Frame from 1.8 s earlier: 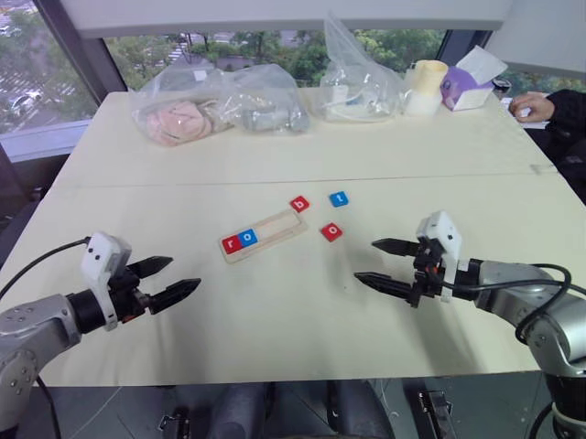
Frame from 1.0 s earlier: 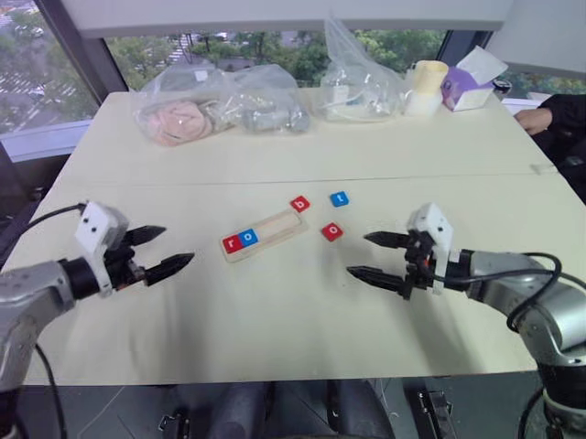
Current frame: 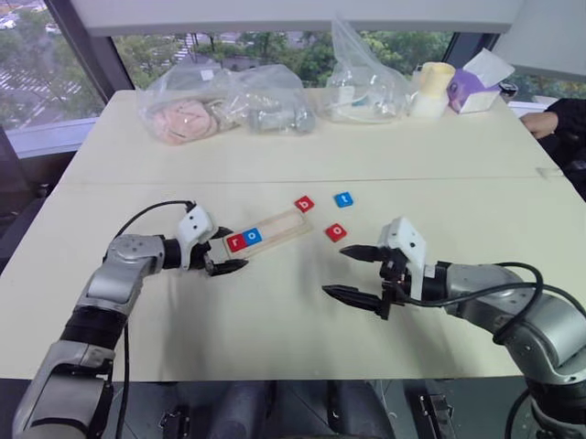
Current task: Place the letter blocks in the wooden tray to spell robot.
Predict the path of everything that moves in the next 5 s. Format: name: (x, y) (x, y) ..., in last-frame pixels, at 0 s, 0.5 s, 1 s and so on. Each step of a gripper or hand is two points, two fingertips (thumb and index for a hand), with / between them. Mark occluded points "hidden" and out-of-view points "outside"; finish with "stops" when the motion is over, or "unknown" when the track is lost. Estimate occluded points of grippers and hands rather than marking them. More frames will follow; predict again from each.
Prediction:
wooden tray: (267, 234) (270, 236) (273, 270) (278, 268) (283, 267) (281, 266) (274, 266) stops
red letter r block: (236, 242) (239, 246) (239, 272) (244, 268) (250, 264) (248, 263) (241, 263) stops
blue letter o block: (252, 237) (255, 240) (257, 268) (263, 266) (268, 263) (266, 263) (259, 263) stops
red letter b block: (304, 203) (305, 204) (305, 204) (305, 204) (305, 204) (300, 204) (292, 203) (288, 203) (309, 210) (357, 240) (381, 261)
red letter o block: (336, 232) (336, 232) (336, 232) (336, 232) (336, 232) (331, 231) (323, 230) stops
blue letter t block: (343, 199) (344, 200) (344, 200) (344, 200) (344, 200) hidden hidden (326, 196) hidden hidden (328, 197)
left gripper: (233, 231)/(249, 262) (236, 235)/(250, 262) (240, 258)/(242, 292) (246, 253)/(246, 288) (253, 249)/(249, 284) (237, 240)/(241, 273) (206, 228)/(225, 257) (191, 219)/(218, 244) (212, 217)/(238, 243) (244, 215)/(266, 245) (263, 215)/(281, 248)
right gripper: (339, 251)/(321, 287) (340, 252)/(322, 287) (362, 236)/(340, 263) (363, 239)/(340, 265) (365, 242)/(341, 266) (344, 227)/(321, 249) (310, 199)/(287, 221) (292, 194)/(280, 210) (311, 202)/(301, 213) (360, 235)/(348, 242) (394, 246)/(371, 251)
human hand: (531, 136)/(522, 123) (529, 137)/(520, 124) (529, 138)/(519, 124) (529, 138)/(519, 124) (529, 138)/(518, 124) (522, 133)/(512, 122) (510, 125)/(501, 117) (504, 124)/(495, 116) (503, 124)/(494, 117) (506, 125)/(497, 117) (508, 126)/(499, 118)

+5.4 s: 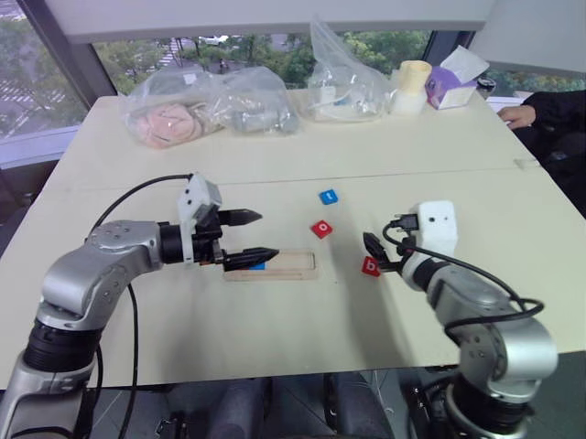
red letter b block: (372, 266) (375, 267) (373, 264) (336, 258) (281, 255) (271, 258) stops
left gripper: (263, 216)/(279, 252) (256, 255)/(267, 298) (245, 265)/(255, 309) (217, 256)/(227, 296) (202, 257)/(214, 296) (206, 260)/(220, 298) (209, 259)/(223, 297) (210, 257)/(225, 295) (211, 259)/(226, 296) (212, 260)/(227, 298) (214, 250)/(230, 286)
right gripper: (401, 229)/(363, 233) (390, 243)/(367, 273) (378, 249)/(368, 277) (338, 248)/(333, 267) (283, 245)/(278, 265) (273, 247)/(269, 267) (269, 241)/(265, 271) (267, 242)/(263, 272) (269, 249)/(265, 268) (272, 244)/(268, 271) (287, 218)/(277, 253)
human hand: (508, 126)/(500, 118) (513, 128)/(505, 120) (510, 127)/(502, 119) (509, 127)/(501, 119) (509, 128)/(500, 119) (505, 127)/(496, 119) (505, 127)/(496, 119) (505, 127)/(496, 119) (504, 128)/(495, 119) (505, 128)/(496, 120) (526, 137)/(516, 129)

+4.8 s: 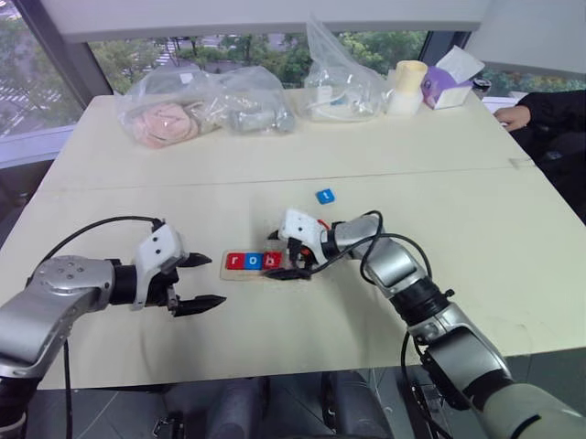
red letter o block: (318, 228) (318, 228) (318, 228) hidden hidden (318, 228) (317, 228) (334, 237) (358, 256) (362, 268) (362, 268)
left gripper: (212, 261)/(227, 298) (217, 233)/(234, 268) (209, 228)/(229, 260) (196, 247)/(215, 279) (197, 244)/(217, 276) (209, 210)/(233, 241) (225, 225)/(246, 256) (251, 240)/(268, 277) (271, 250)/(288, 290) (266, 251)/(281, 291) (255, 268)/(260, 316)
right gripper: (267, 238)/(263, 274) (318, 189)/(298, 221) (324, 216)/(305, 247) (301, 221)/(283, 255) (292, 223)/(277, 260) (327, 198)/(300, 219) (321, 218)/(302, 233) (337, 230)/(325, 239) (369, 242)/(348, 249) (387, 230)/(354, 241) (384, 254)/(374, 291)
human hand: (506, 129)/(496, 120) (555, 148)/(547, 142) (584, 199)/(580, 186) outside outside outside (584, 198)/(580, 185) (579, 198)/(573, 184) (564, 191)/(557, 178) (545, 174)/(536, 163) (544, 173)/(535, 163)

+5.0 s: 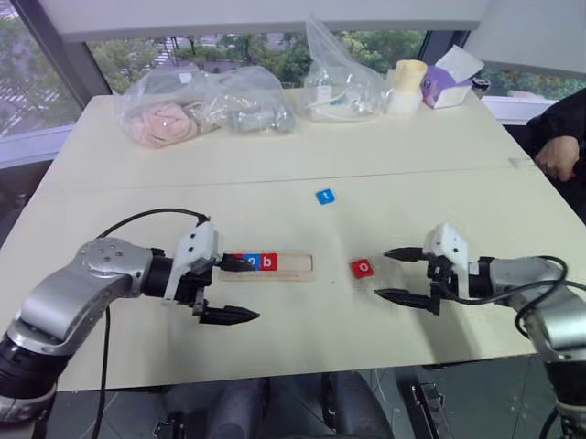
red letter o block: (362, 268) (363, 268) (321, 252) (292, 254) (287, 259) (286, 260) (286, 261) stops
blue letter t block: (326, 196) (326, 196) (326, 196) (326, 196) (326, 196) (326, 196) (326, 196) (326, 196) (329, 190) (337, 181) (362, 228)
left gripper: (255, 268)/(260, 316) (253, 275)/(258, 322) (226, 262)/(236, 304) (225, 262)/(235, 302) (226, 264)/(238, 303) (227, 254)/(241, 294) (228, 234)/(246, 271) (230, 214)/(251, 249) (230, 208)/(253, 241) (239, 215)/(261, 250) (256, 223)/(275, 260)
right gripper: (384, 254)/(374, 291) (362, 255)/(362, 287) (327, 241)/(323, 262) (296, 243)/(293, 264) (290, 236)/(288, 264) (291, 212)/(287, 248) (306, 193)/(291, 223) (320, 174)/(296, 199) (333, 177)/(315, 190) (339, 171)/(329, 185) (368, 224)/(353, 231)
human hand: (544, 173)/(535, 163) (542, 169)/(534, 161) (542, 169)/(534, 162) (545, 172)/(537, 164) (548, 173)/(540, 166) (557, 173)/(549, 167) (563, 171)/(556, 164) (570, 169)/(564, 162) (567, 167)/(560, 159) (562, 166)/(556, 158) (547, 166)/(540, 160)

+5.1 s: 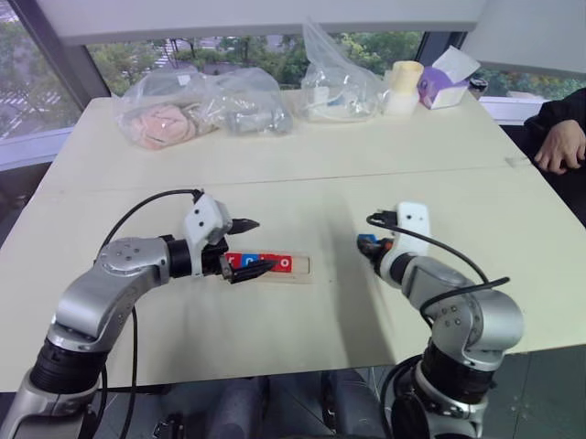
blue letter t block: (367, 241) (353, 254) (354, 255) (345, 249) (335, 248) (308, 262) (302, 263) stops
left gripper: (260, 224)/(278, 262) (261, 226)/(277, 263) (245, 247)/(255, 286) (238, 245)/(249, 285) (230, 247)/(243, 288) (229, 254)/(242, 295) (227, 252)/(243, 293) (228, 252)/(244, 293) (230, 251)/(245, 291) (223, 252)/(240, 289) (210, 258)/(229, 290)
right gripper: (375, 238)/(358, 243) (374, 244)/(337, 249) (378, 239)/(360, 263) (354, 242)/(345, 265) (334, 239)/(330, 258) (307, 252)/(304, 273) (299, 252)/(298, 273) (298, 240)/(296, 278) (309, 212)/(297, 247) (318, 206)/(303, 241) (333, 193)/(313, 226)
human hand: (544, 166)/(536, 160) (540, 170)/(531, 161) (543, 171)/(534, 161) (527, 152)/(515, 141) (519, 138)/(504, 127) stops

